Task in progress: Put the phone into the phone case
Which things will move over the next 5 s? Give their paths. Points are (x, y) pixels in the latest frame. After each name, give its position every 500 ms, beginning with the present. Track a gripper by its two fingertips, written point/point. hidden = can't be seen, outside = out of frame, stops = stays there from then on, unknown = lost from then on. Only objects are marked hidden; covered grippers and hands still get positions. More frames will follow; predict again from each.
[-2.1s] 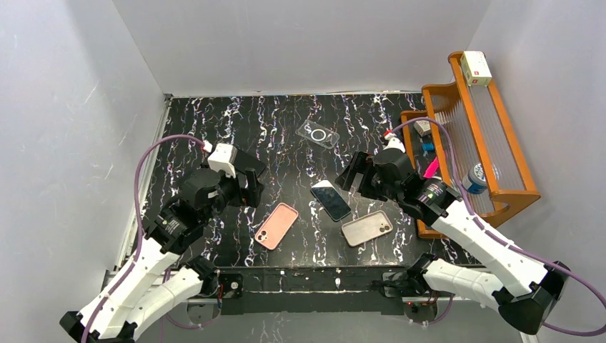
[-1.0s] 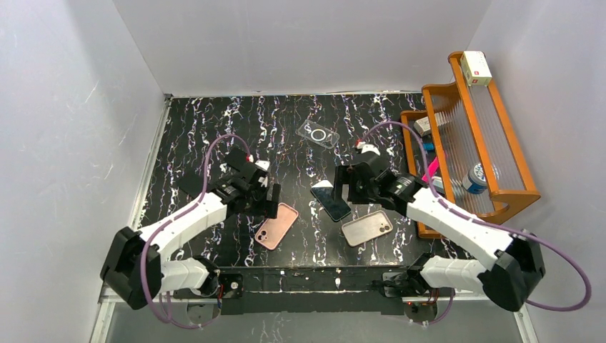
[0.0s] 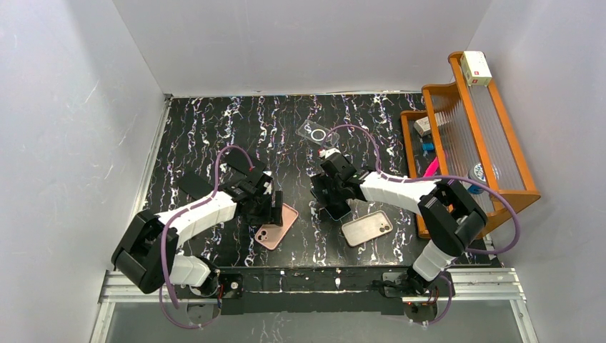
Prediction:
pink phone case: (276, 226) (278, 226) (278, 226) (279, 225) (282, 222) (287, 220) (292, 223) stops
glossy light-edged phone: (330, 200) (330, 200) (331, 201) (332, 202) (333, 204) (337, 208) (335, 208) (322, 205) (306, 209) (296, 218) (294, 218)
robot's left gripper: (261, 224)/(281, 224) (260, 219)/(280, 216) (246, 239)/(264, 228) (249, 245)/(260, 237) (258, 233)/(259, 233) (262, 217)/(263, 217) (267, 215)/(270, 216) (239, 188)/(263, 181) (238, 200)/(259, 188) (243, 205)/(261, 195) (254, 216)/(266, 206)
robot's right gripper: (322, 201)/(344, 193) (321, 203)/(341, 194) (321, 202)/(340, 194) (321, 203)/(340, 197) (322, 204)/(340, 199) (327, 208)/(345, 203) (326, 207)/(344, 202) (315, 207)/(330, 197) (300, 215)/(307, 197) (292, 229)/(290, 209) (290, 228)/(288, 208)

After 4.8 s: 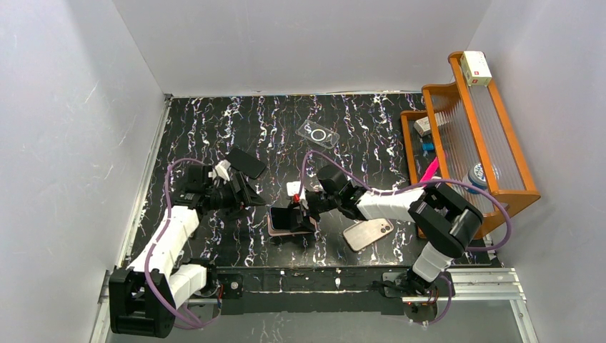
pink phone case: (292, 223) (294, 222) (297, 222) (297, 222) (297, 222) (297, 222) (298, 222) (301, 221) (304, 220) stops
glossy light-edged phone: (294, 219) (294, 218) (295, 218) (295, 220) (295, 220) (296, 220) (298, 221) (301, 220) (304, 219) stops
robot's left gripper: (251, 213)/(265, 202) (260, 221)/(268, 212) (264, 218)/(269, 211) (265, 220)/(272, 214) (269, 219)/(277, 215) (271, 219)/(279, 214) (277, 221)/(280, 218) (281, 220)/(285, 218) (284, 220)/(287, 218) stops
robot's right gripper: (290, 229)/(287, 208) (289, 226)/(288, 206) (292, 226)/(293, 206) (289, 218)/(295, 195) (305, 201)/(320, 196) (314, 213)/(326, 214) (318, 215)/(321, 216) (319, 214)/(324, 216) stops

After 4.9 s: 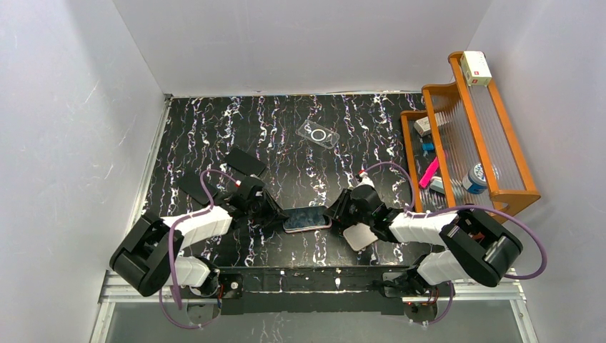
pink phone case: (307, 220) (304, 225) (302, 226) (304, 226) (303, 227) (302, 230) (302, 232) (300, 231) (301, 230) (303, 226) (307, 220)
glossy light-edged phone: (307, 219) (304, 224) (302, 225) (304, 225) (303, 226) (302, 230) (302, 232) (299, 231) (301, 230) (303, 226) (307, 220)
robot's left gripper: (287, 219)/(290, 216) (282, 216)/(291, 212) (277, 206)/(292, 201) (280, 226)/(289, 220) (282, 229)/(290, 223) (284, 228)/(289, 224) (287, 230)/(290, 227) (290, 229)/(293, 226) (289, 229)/(294, 225) (289, 229)/(294, 225) (280, 186)/(299, 181)
robot's right gripper: (323, 213)/(328, 215) (318, 223)/(326, 226) (312, 230)/(327, 231) (305, 215)/(322, 212) (297, 221)/(311, 219) (296, 222)/(308, 224) (298, 222)/(308, 226) (295, 220)/(301, 223) (301, 223)/(302, 223) (302, 223)/(304, 223) (310, 205)/(310, 205)

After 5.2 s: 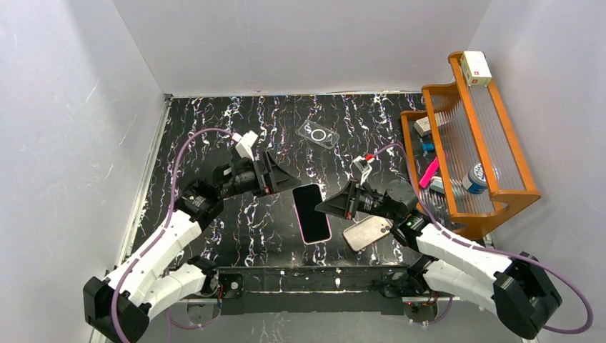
robot's left gripper: (286, 185)/(301, 181) (300, 183)/(302, 179) (300, 187)/(302, 182) (301, 187)/(302, 187) (298, 188)/(300, 184) (299, 188)/(301, 185) (303, 193)/(305, 191) (304, 196)/(305, 196) (303, 206)/(303, 206) stops
robot's right gripper: (316, 206)/(316, 205) (318, 206)/(318, 206) (316, 205)/(316, 205) (316, 206)/(316, 204) (313, 203)/(313, 203) (313, 200)/(313, 200) (312, 191)/(312, 191) (311, 189)/(314, 185) (311, 181)/(313, 178) (310, 189)/(316, 185) (313, 191)/(314, 190)

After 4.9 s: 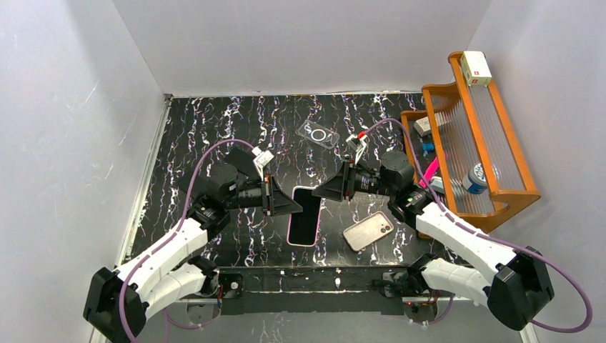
pink phone case: (305, 216) (304, 215) (305, 208) (304, 203) (303, 203) (302, 202) (298, 187) stops
glossy light-edged phone: (305, 216) (304, 215) (305, 208) (304, 203) (303, 203) (302, 202) (298, 187) stops
robot's left gripper: (302, 207)/(303, 207) (300, 205)/(302, 206) (301, 195)/(302, 194) (298, 190)/(300, 189) (295, 185)/(296, 184) (280, 194)/(297, 189) (254, 196)/(280, 198) (245, 195)/(272, 199) stops
robot's right gripper: (312, 192)/(314, 189) (315, 190)/(315, 190) (313, 204)/(319, 200) (312, 207)/(312, 207) (310, 212)/(310, 212) (309, 211)/(309, 211) (305, 194)/(305, 194) (300, 187)/(302, 187) (306, 186)/(312, 187) (331, 184)/(338, 188) (358, 205)/(365, 213)

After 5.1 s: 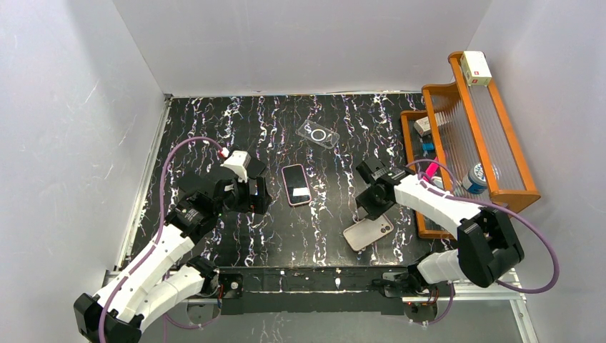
beige phone case: (367, 231) (367, 231) (363, 227) (340, 227) (319, 230) stops
black phone: (245, 163) (245, 163) (245, 163) (245, 163) (245, 163) (245, 163) (245, 163) (244, 164) (244, 175) (248, 198) (252, 209)
robot's left gripper: (244, 194)/(271, 198) (241, 193)/(269, 197) (232, 194)/(261, 196) (221, 200)/(249, 194) (222, 187)/(247, 173) (229, 169)/(251, 154) (230, 168)/(249, 153) (231, 169)/(247, 156) (231, 179)/(246, 168) (236, 201)/(251, 188) (241, 214)/(256, 200)
robot's right gripper: (360, 208)/(367, 216) (362, 216)/(368, 224) (359, 218)/(359, 218) (316, 221)/(316, 221) (301, 221)/(316, 222) (308, 211)/(328, 210) (313, 207)/(332, 206) (312, 209)/(332, 207) (313, 205)/(333, 206) (297, 212)/(311, 212) (276, 208)/(285, 208)

